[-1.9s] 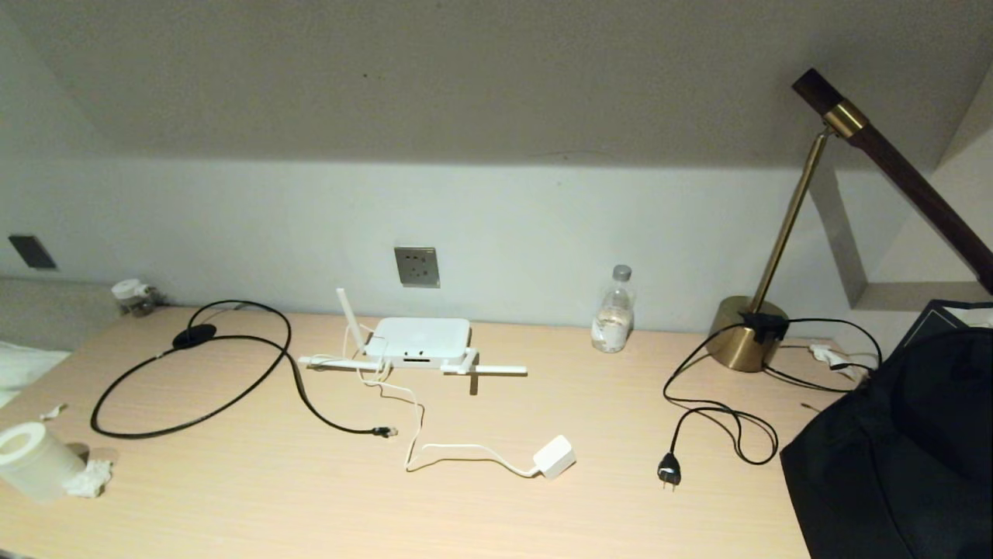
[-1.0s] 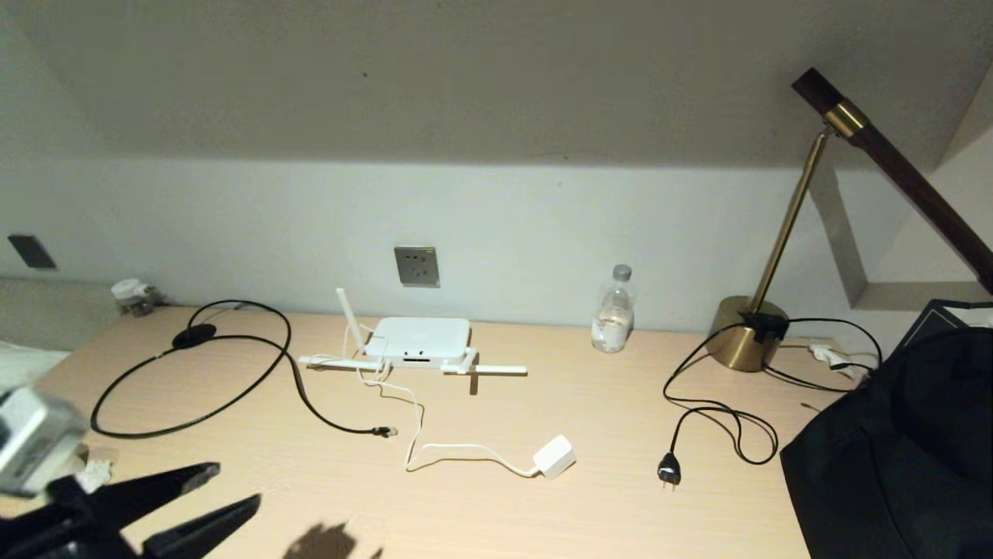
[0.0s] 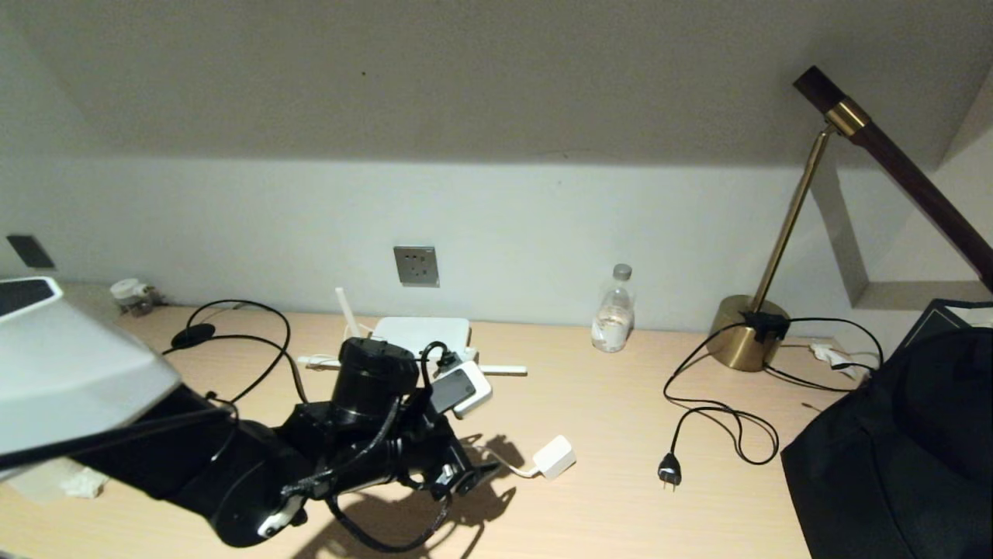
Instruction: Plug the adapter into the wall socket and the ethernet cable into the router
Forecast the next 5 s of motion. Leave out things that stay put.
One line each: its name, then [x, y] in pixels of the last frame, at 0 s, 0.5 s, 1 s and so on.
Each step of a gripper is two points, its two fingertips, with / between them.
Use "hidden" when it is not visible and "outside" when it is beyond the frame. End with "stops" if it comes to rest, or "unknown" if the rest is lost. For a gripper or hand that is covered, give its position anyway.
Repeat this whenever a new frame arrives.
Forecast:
robot's left gripper: [455, 396]/[492, 460] [490, 387]/[527, 447] [498, 391]/[536, 447] [500, 398]/[537, 453] [518, 406]/[556, 466] [524, 408]/[563, 467] [527, 407]/[569, 460] [527, 409]/[572, 458] [529, 413]/[573, 463] [532, 415]/[576, 464] [533, 425]/[576, 478]

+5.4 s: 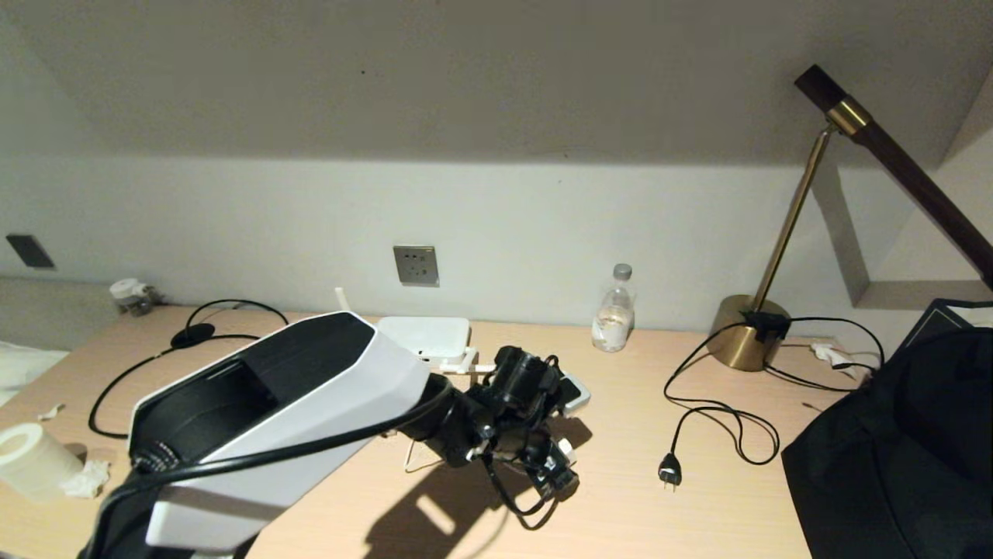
white power adapter: [554, 457] [554, 457] [554, 457] [554, 457] [557, 461] [545, 471] [472, 460] [384, 413] [363, 356] [371, 318] [374, 294]
robot's left gripper: [538, 417]/[578, 472] [542, 413]/[581, 469] [544, 418]/[582, 474] [543, 421]/[580, 476] [564, 440]/[574, 456] [555, 446]/[565, 463] [492, 429]/[504, 447] [353, 393]/[368, 406] [355, 335]/[372, 339] [362, 301]/[378, 303] [372, 284]/[387, 286]

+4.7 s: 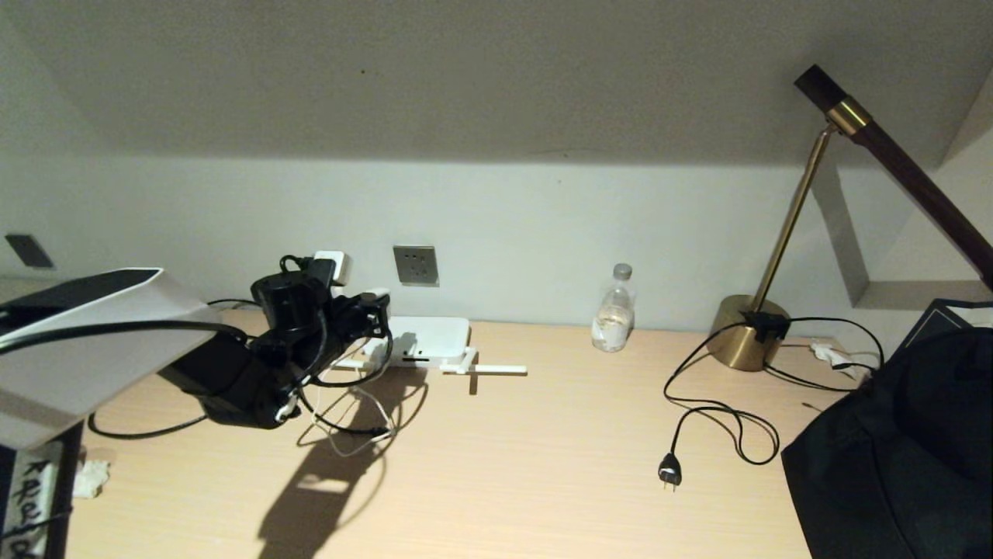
white power adapter: [372, 304] [376, 285] [388, 283] [390, 284] [393, 282] [397, 279] stops
robot's left gripper: [368, 293]/[383, 295] [374, 273]/[389, 275] [387, 273]/[402, 274] [388, 275]/[403, 276] [392, 276]/[407, 277] [395, 270]/[410, 271] stops

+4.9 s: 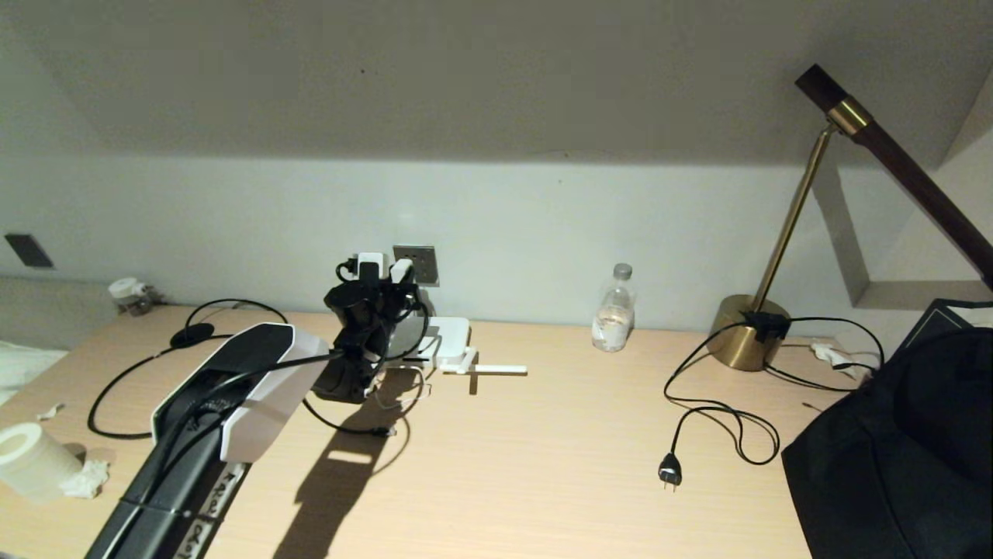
white power adapter: [400, 275] [400, 275] [400, 275] [400, 275] [400, 275] [402, 276] [402, 273] [403, 272] [405, 273] [401, 288] [386, 289]

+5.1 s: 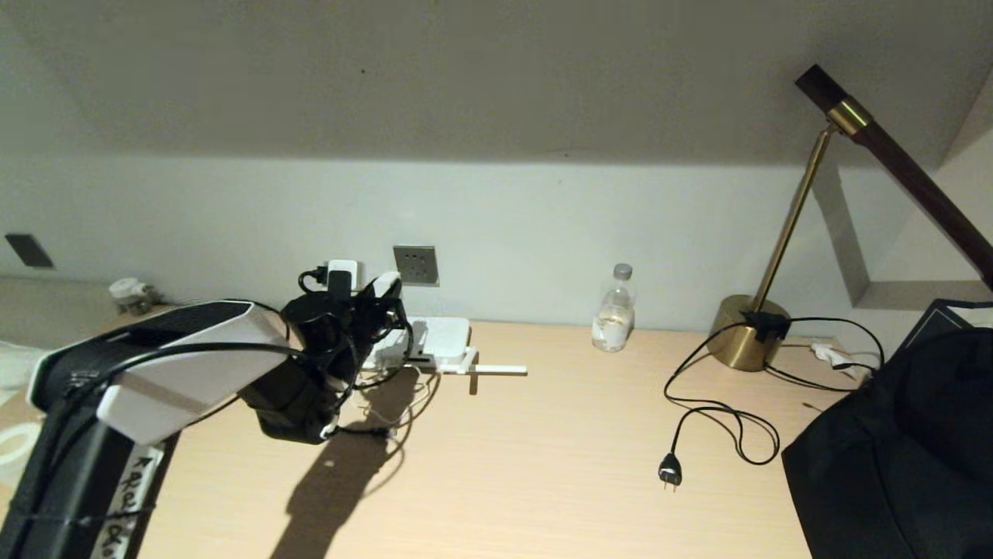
white power adapter: [383, 289] [363, 300] [351, 297] [349, 298] [352, 300] [359, 307] [363, 304] [362, 306] [362, 307] [363, 314] [371, 321]
robot's left gripper: [385, 278]/[401, 280] [359, 289]/[378, 292] [345, 286]/[364, 289] [345, 289]/[364, 292] [346, 288]/[365, 292] [348, 293]/[367, 296] [356, 293]/[375, 296] [358, 297]/[378, 301] [358, 299]/[378, 302] [358, 301]/[378, 305] [369, 308]/[388, 312]

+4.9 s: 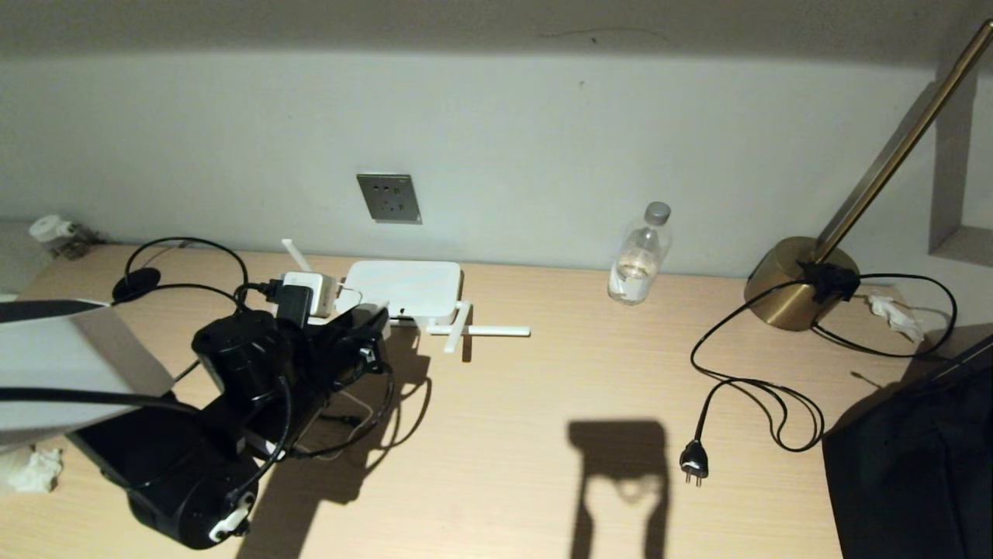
white power adapter: [368, 320] [379, 326] [369, 286] [364, 252] [371, 240] [374, 238] [373, 242] [375, 232] [379, 228] [379, 224] [374, 215]
robot's left gripper: [364, 307]/[383, 310] [378, 315]/[396, 319] [361, 262]/[380, 265] [360, 241]/[379, 243] [369, 226]/[387, 229] [373, 228]/[391, 230] [371, 232]/[389, 234] [371, 219]/[390, 222] [377, 217]/[395, 220] [377, 218]/[394, 220] [372, 200]/[391, 202]

